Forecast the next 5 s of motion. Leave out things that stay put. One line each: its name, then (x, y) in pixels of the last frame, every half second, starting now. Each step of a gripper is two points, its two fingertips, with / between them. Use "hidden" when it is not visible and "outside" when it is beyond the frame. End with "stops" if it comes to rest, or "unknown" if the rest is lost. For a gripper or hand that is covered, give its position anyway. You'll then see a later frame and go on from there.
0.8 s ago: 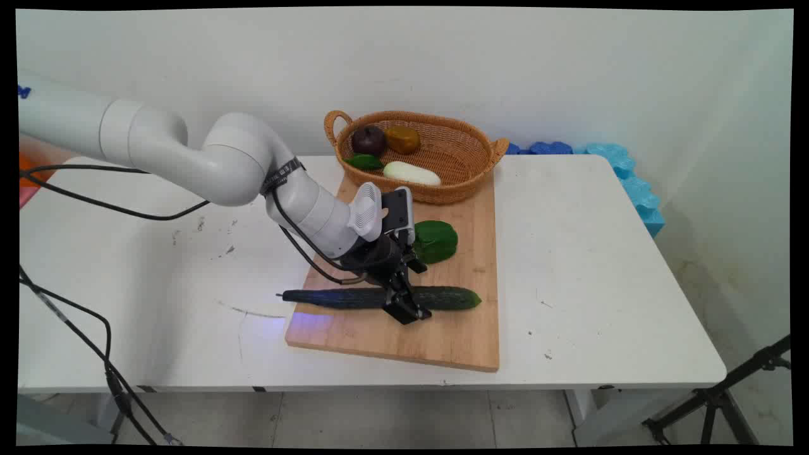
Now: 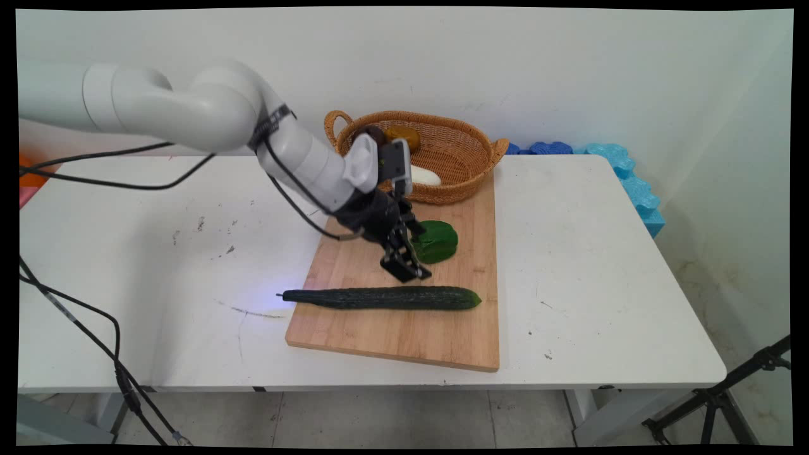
brown potato: (401, 139) (401, 139) (401, 139) (401, 139) (401, 139) (401, 139) (401, 139) (401, 140) (403, 135) (397, 127) (384, 136)
black robot gripper: (423, 276)/(421, 231) (419, 227)/(416, 185) (414, 183)/(412, 143) (409, 155)/(408, 118) (404, 147)/(405, 112) (402, 148)/(405, 115) (401, 151)/(404, 121) (403, 153)/(405, 128) (407, 148)/(408, 126) (400, 140)/(401, 118) (389, 148)/(384, 126)

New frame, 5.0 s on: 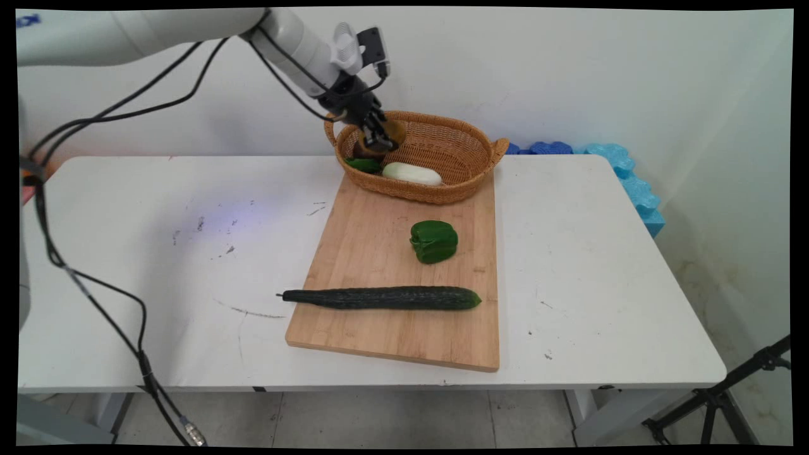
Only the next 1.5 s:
brown potato: (384, 136) (367, 169) (356, 200) (356, 225)
black robot gripper: (389, 148)/(384, 126) (374, 181)/(366, 160) (365, 212)/(356, 191) (365, 236)/(355, 215)

